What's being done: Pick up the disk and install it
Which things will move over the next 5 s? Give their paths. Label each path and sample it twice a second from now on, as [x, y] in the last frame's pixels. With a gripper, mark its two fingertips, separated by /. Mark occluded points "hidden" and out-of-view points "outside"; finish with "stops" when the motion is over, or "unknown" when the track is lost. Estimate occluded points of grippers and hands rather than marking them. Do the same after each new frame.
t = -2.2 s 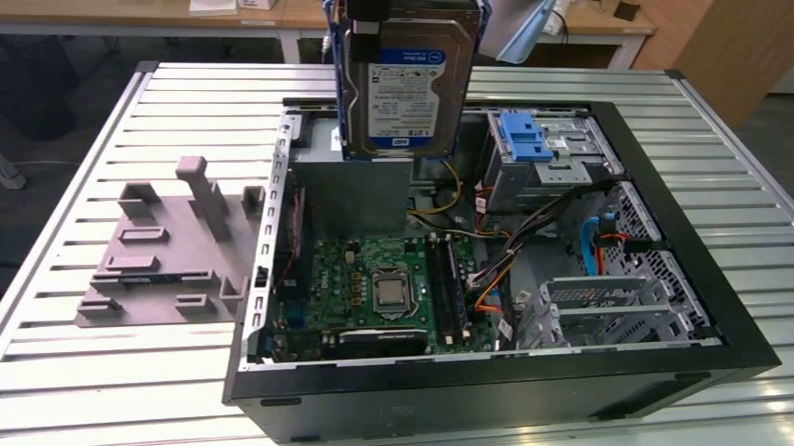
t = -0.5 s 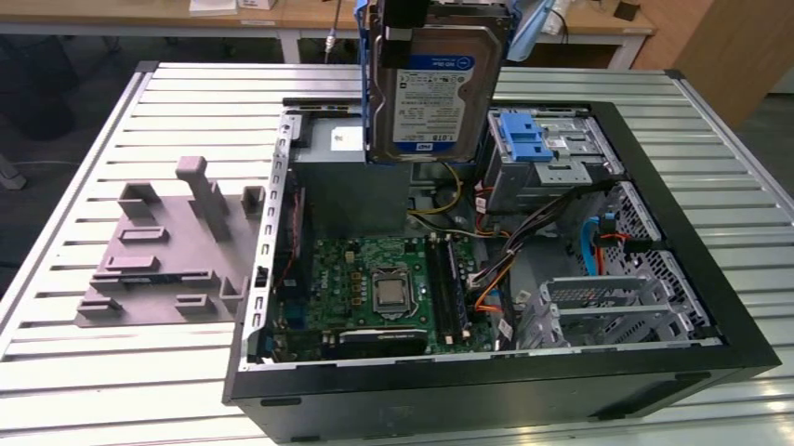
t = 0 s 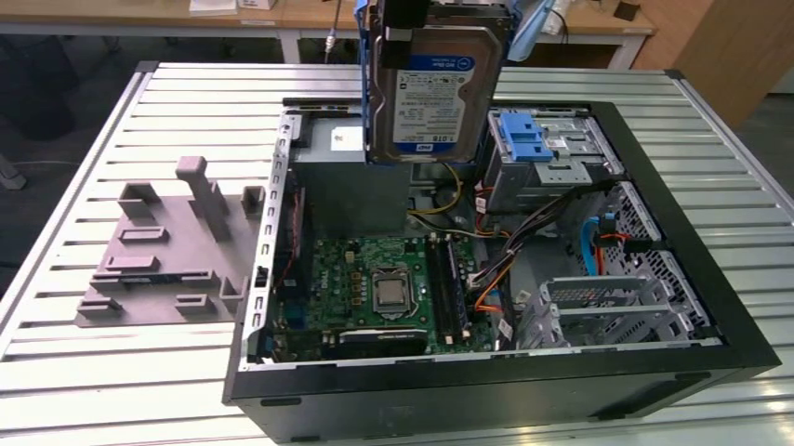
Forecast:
hard disk in blue caddy: [432, 83] [434, 87] [435, 89] [435, 92] [435, 92] [436, 95] [438, 103] [439, 105] [439, 107] [442, 107] [448, 108]
black robot gripper: [396, 67]/[396, 52] [396, 70]/[396, 56] [396, 73]/[396, 58] [397, 76]/[397, 61] [397, 76]/[397, 61] [397, 79]/[397, 64] [398, 88]/[398, 73] [398, 90]/[398, 75] [398, 92]/[398, 77] [401, 92]/[401, 77] [407, 93]/[407, 78]

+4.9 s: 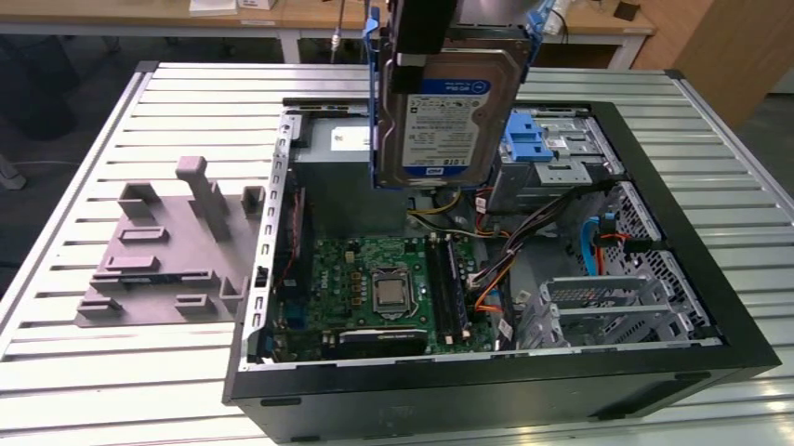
hard disk in blue caddy: [447, 107] [454, 114] [461, 124] [478, 131] [493, 136] [505, 140] [514, 150] [525, 161] [536, 166] [544, 170] [544, 171]
black robot gripper: [406, 92]/[406, 77] [414, 100]/[413, 85] [421, 111]/[420, 95] [437, 118]/[435, 102] [454, 124]/[452, 107] [466, 129]/[464, 113] [476, 141]/[472, 124] [488, 152]/[484, 135] [501, 159]/[496, 140] [509, 163]/[504, 144] [509, 164]/[504, 145]

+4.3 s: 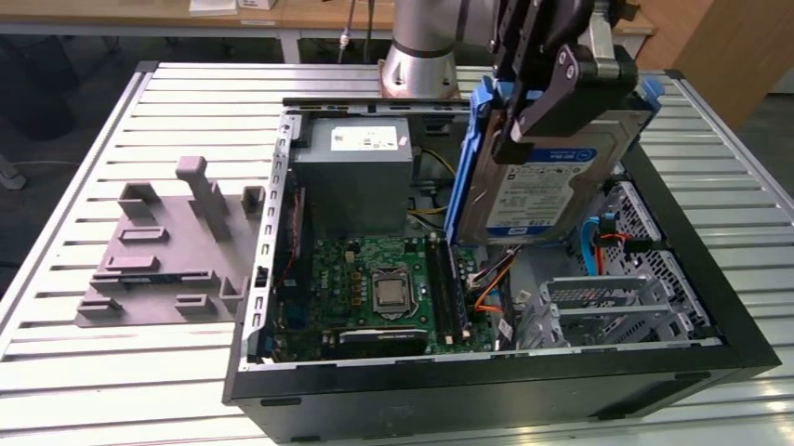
hard disk in blue caddy: [543, 170] [544, 171] [544, 172] [545, 173] [553, 181] [561, 188] [569, 196] [571, 197] [571, 197] [575, 201] [589, 204]
black robot gripper: [509, 162]/[504, 144] [509, 164]/[504, 145] [509, 165]/[505, 146] [510, 166]/[505, 147] [519, 174]/[513, 155] [528, 182]/[522, 163] [537, 190]/[531, 171] [538, 193]/[532, 173] [538, 193]/[532, 173] [544, 199]/[537, 178] [560, 203]/[553, 182]

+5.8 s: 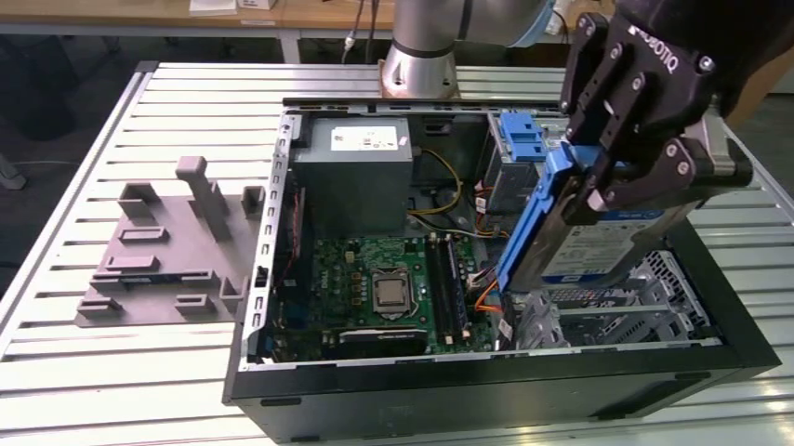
hard disk in blue caddy: [610, 222] [630, 228] [644, 229] [648, 229] [653, 230] [666, 232] [668, 236] [669, 239] [668, 242] [666, 245] [664, 249]
black robot gripper: [581, 223]/[573, 202] [603, 228]/[595, 207] [619, 229]/[609, 208] [623, 229]/[613, 208] [628, 230]/[619, 209] [642, 232]/[632, 211] [645, 236]/[635, 215] [646, 239]/[636, 218] [646, 242]/[636, 221] [644, 245]/[634, 224] [641, 249]/[631, 228]

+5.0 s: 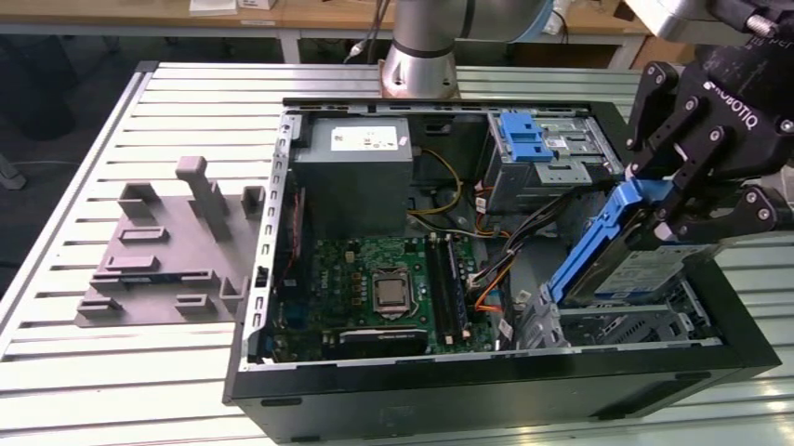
hard disk in blue caddy: [664, 249] [660, 253] [655, 258] [648, 264] [642, 270] [636, 276] [630, 281] [625, 285] [623, 287] [613, 297] [588, 320]
black robot gripper: [641, 249]/[631, 228] [638, 252]/[628, 231] [633, 257]/[623, 236] [627, 263]/[617, 242] [620, 270]/[611, 249] [615, 276]/[606, 255] [610, 281]/[602, 260] [606, 287]/[597, 265] [604, 289]/[595, 268] [604, 292]/[591, 263] [603, 301]/[581, 250]

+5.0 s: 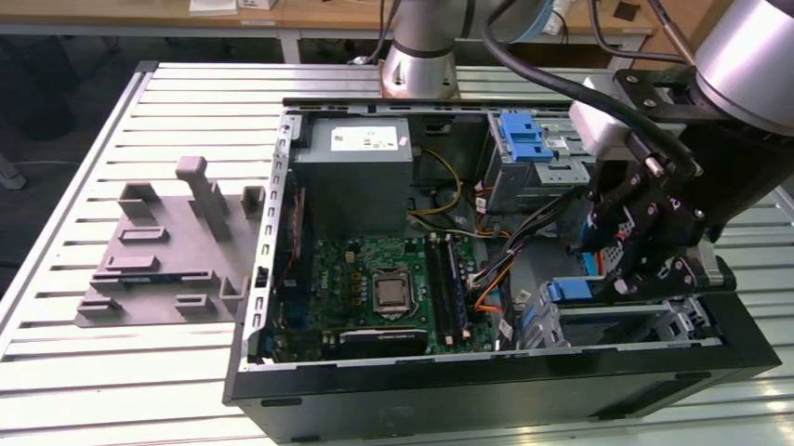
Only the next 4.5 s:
black robot gripper: [603, 301]/[581, 250] [598, 291]/[588, 267] [595, 283]/[592, 276] [595, 280]/[593, 274] [595, 279]/[593, 274] [596, 279]/[594, 274] [599, 280]/[596, 275] [618, 279]/[616, 274] [636, 278]/[633, 273] [645, 278]/[643, 273]

